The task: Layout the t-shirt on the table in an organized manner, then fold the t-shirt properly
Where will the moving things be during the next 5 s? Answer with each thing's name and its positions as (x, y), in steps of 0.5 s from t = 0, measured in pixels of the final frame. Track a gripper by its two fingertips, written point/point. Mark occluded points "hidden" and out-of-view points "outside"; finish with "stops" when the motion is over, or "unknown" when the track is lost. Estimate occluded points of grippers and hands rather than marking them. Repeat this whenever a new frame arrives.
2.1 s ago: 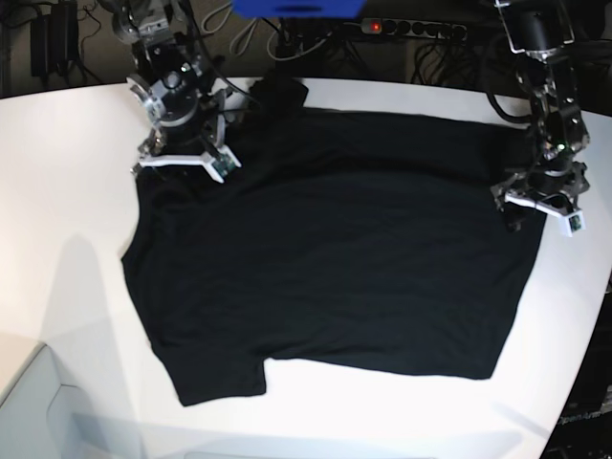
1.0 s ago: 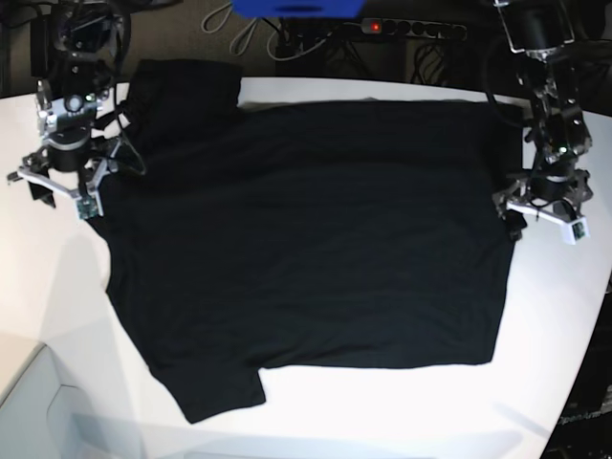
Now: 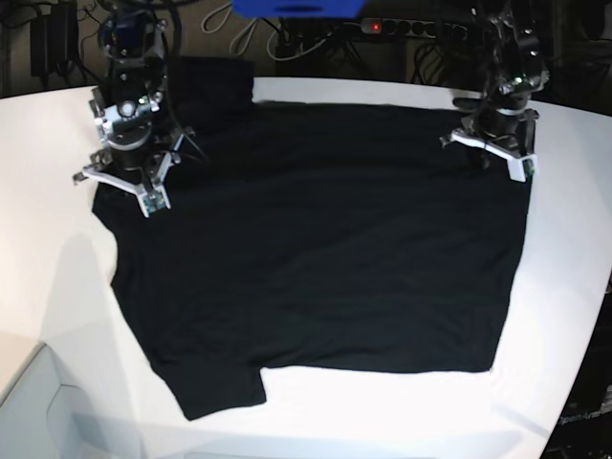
black t-shirt: (303, 235) (308, 240) (307, 240) (305, 239) (304, 239) (304, 239) (304, 239) (304, 239) (304, 238) (304, 239) (307, 262)
robot's left gripper: (474, 166)/(474, 166) (487, 189)/(486, 189) (496, 217)/(496, 217) (556, 163)/(531, 173) (561, 158)/(524, 166) (543, 146)/(508, 152) (522, 154)/(514, 155) (517, 155)/(515, 155) (517, 151)/(515, 151) (524, 170)/(523, 170) (536, 199)/(535, 199)
robot's right gripper: (156, 186)/(129, 197) (167, 168)/(142, 177) (141, 188)/(113, 196) (169, 149)/(140, 155) (181, 126)/(138, 127) (183, 107)/(140, 107) (217, 95)/(173, 99) (193, 101)/(150, 103) (191, 100)/(156, 101) (164, 118)/(161, 118) (138, 163)/(135, 163)

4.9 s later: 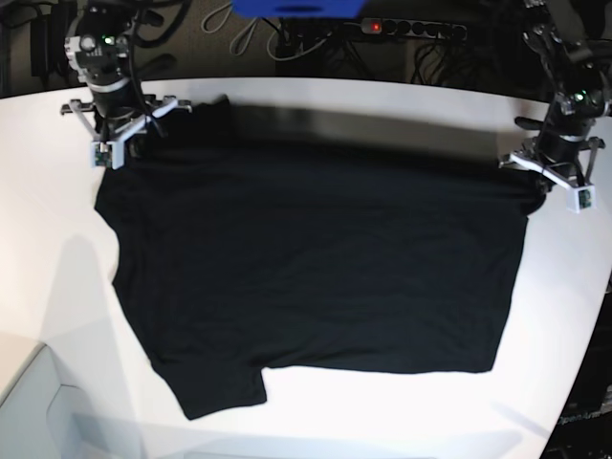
black t-shirt: (306, 256) (309, 285) (307, 288) (305, 291) (305, 291) (305, 291) (304, 290) (292, 268) (291, 274) (295, 275) (303, 234)
robot's left gripper: (537, 192)/(536, 192) (532, 240)/(530, 240) (526, 272)/(524, 273) (506, 278)/(497, 281) (553, 257)/(521, 271) (531, 237)/(501, 250) (511, 243)/(510, 244) (515, 232)/(513, 233) (534, 280)/(533, 280) (532, 255)/(530, 255) (545, 185)/(544, 185)
robot's right gripper: (139, 152)/(136, 151) (142, 219)/(139, 219) (152, 256)/(149, 256) (157, 258)/(153, 257) (136, 245)/(107, 241) (132, 224)/(103, 221) (125, 200)/(98, 196) (86, 185)/(83, 184) (70, 243)/(66, 243) (87, 223)/(83, 223) (76, 165)/(72, 165)

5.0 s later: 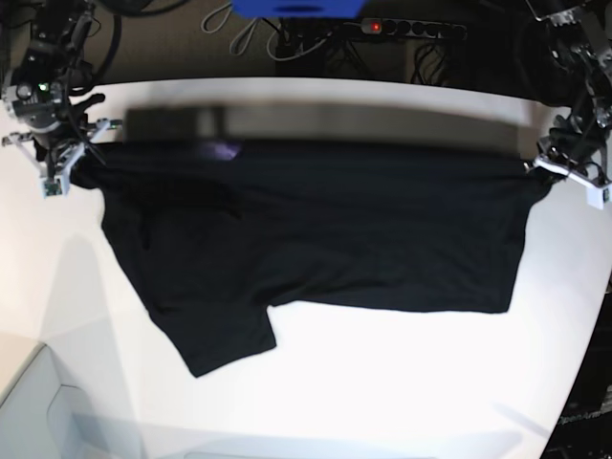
black t-shirt: (303, 234) (312, 207) (312, 201) (312, 196) (312, 194) (312, 194) (312, 194) (312, 194) (312, 194) (312, 191) (309, 184)
robot's left gripper: (545, 185)/(544, 185) (542, 148)/(540, 149) (544, 129)/(543, 130) (584, 138)/(555, 143) (602, 218)/(570, 226) (576, 248)/(544, 255) (548, 257)/(518, 263) (534, 257)/(506, 265) (514, 270)/(499, 273) (501, 271)/(499, 272) (508, 276)/(506, 276)
robot's right gripper: (76, 165)/(72, 165) (105, 117)/(101, 118) (109, 111)/(99, 111) (84, 136)/(63, 135) (133, 225)/(104, 229) (161, 291)/(132, 292) (171, 289)/(144, 288) (159, 281)/(157, 281) (159, 279)/(157, 279) (149, 287)/(147, 287) (114, 273)/(112, 273)

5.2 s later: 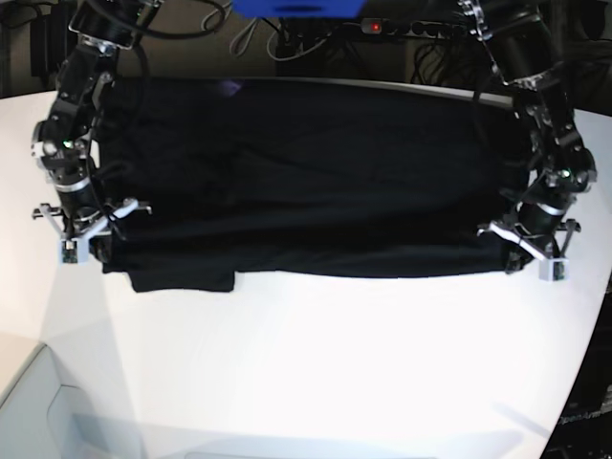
black t-shirt: (308, 181) (311, 155) (315, 131) (316, 129) (315, 132) (303, 169) (294, 182) (294, 175) (295, 168) stops
robot's left gripper: (508, 272)/(506, 272) (533, 234)/(531, 234) (552, 184)/(550, 185) (551, 171)/(549, 172) (529, 156)/(527, 157) (510, 210)/(508, 211) (514, 239)/(513, 240) (528, 207)/(526, 207) (518, 195)/(517, 195) stops
robot's right gripper: (108, 260)/(106, 260) (99, 212)/(97, 212) (124, 168)/(121, 169) (153, 142)/(151, 143) (154, 146)/(152, 147) (145, 184)/(143, 184) (111, 203)/(109, 203) (97, 191)/(95, 191) (110, 173)/(108, 172) (115, 167)/(97, 166) (81, 187)/(59, 185)

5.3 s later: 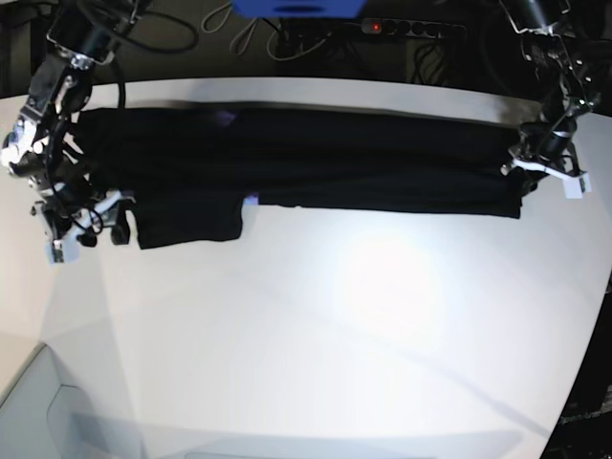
black t-shirt: (294, 164) (294, 164) (296, 164) (298, 161) (300, 159) (303, 159) (304, 160) (304, 160) (304, 161) (293, 165) (277, 170)
robot's left gripper: (521, 193)/(514, 197) (521, 193)/(514, 196) (519, 195)/(512, 198) (519, 195)/(512, 198) (519, 194)/(512, 198) (524, 193)/(505, 203) (535, 203)/(513, 212) (528, 186)/(505, 194) (521, 189)/(500, 196) (506, 204)/(503, 205) (437, 229)/(432, 229)
robot's right gripper: (127, 239)/(99, 241) (160, 237)/(135, 238) (168, 236)/(167, 236) (123, 210)/(122, 210) (108, 163)/(107, 163) (129, 157)/(127, 157) (129, 157)/(127, 157) (129, 157)/(127, 157) (129, 159)/(127, 159) (130, 159)/(129, 159) (165, 158)/(163, 159)

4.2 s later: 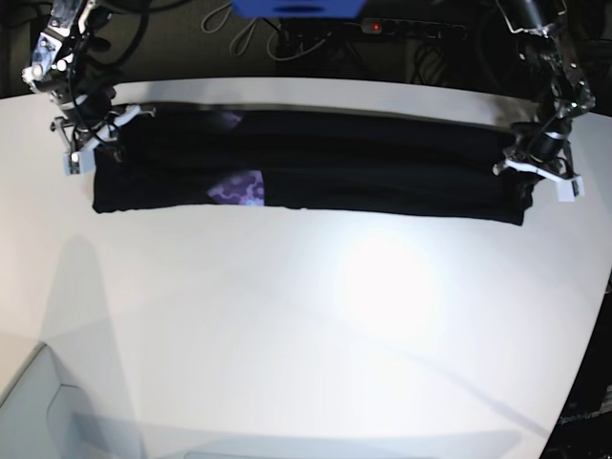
black t-shirt: (304, 162) (288, 167) (275, 170) (268, 169) (263, 168) (259, 167) (255, 166) (254, 166) (254, 166) (255, 166) (271, 170)
robot's left gripper: (514, 193)/(506, 196) (507, 218)/(503, 219) (397, 220)/(392, 219) (308, 210)/(303, 208) (291, 208)/(285, 204) (278, 206)/(265, 198) (362, 224)/(337, 213) (369, 205)/(346, 197) (368, 205)/(344, 197) (367, 205)/(343, 197) (366, 210)/(342, 202)
robot's right gripper: (129, 159)/(127, 159) (146, 160)/(145, 160) (165, 159)/(163, 159) (165, 158)/(163, 159) (165, 160)/(163, 160) (165, 160)/(163, 160) (170, 158)/(150, 162) (135, 169)/(97, 168) (140, 161)/(107, 158) (148, 162)/(141, 161) (145, 197)/(138, 198)

